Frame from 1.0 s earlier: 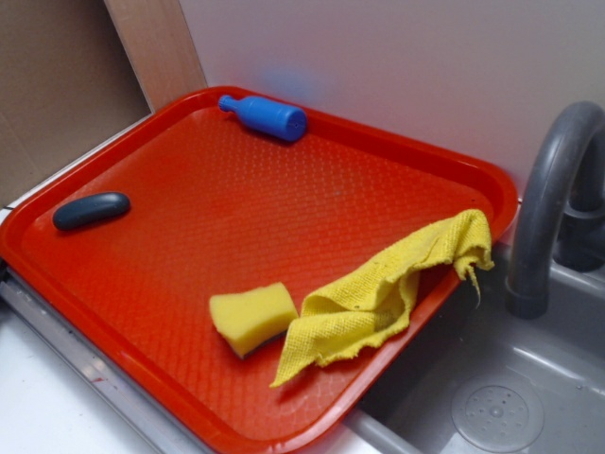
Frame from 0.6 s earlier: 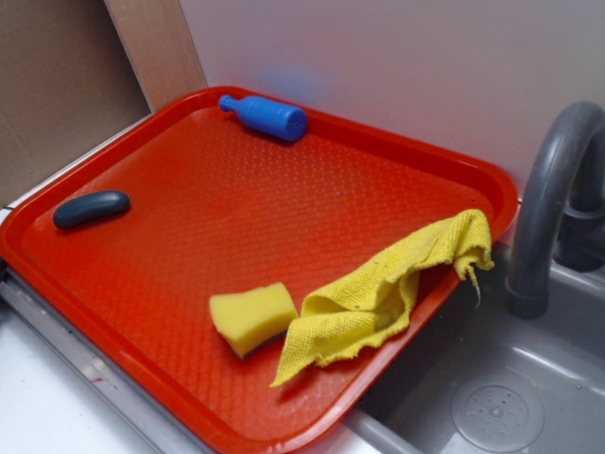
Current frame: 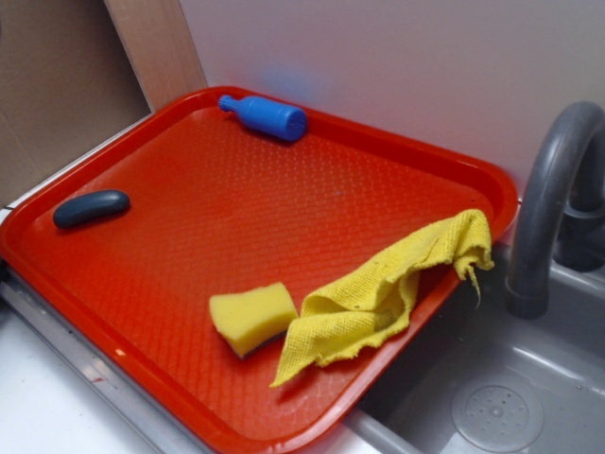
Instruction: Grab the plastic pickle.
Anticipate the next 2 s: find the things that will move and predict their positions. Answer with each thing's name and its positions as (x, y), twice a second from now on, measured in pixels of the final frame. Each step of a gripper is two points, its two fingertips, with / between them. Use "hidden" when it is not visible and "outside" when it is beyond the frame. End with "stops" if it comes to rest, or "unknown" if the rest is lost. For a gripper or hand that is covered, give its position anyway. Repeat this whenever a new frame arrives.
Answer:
dark green plastic pickle: (91, 209) (91, 209) (91, 209) (99, 206) (77, 187)
robot's right gripper: outside (43, 159)/(47, 190) (81, 207)/(81, 242) (94, 216)/(95, 240) (67, 193)/(71, 214)

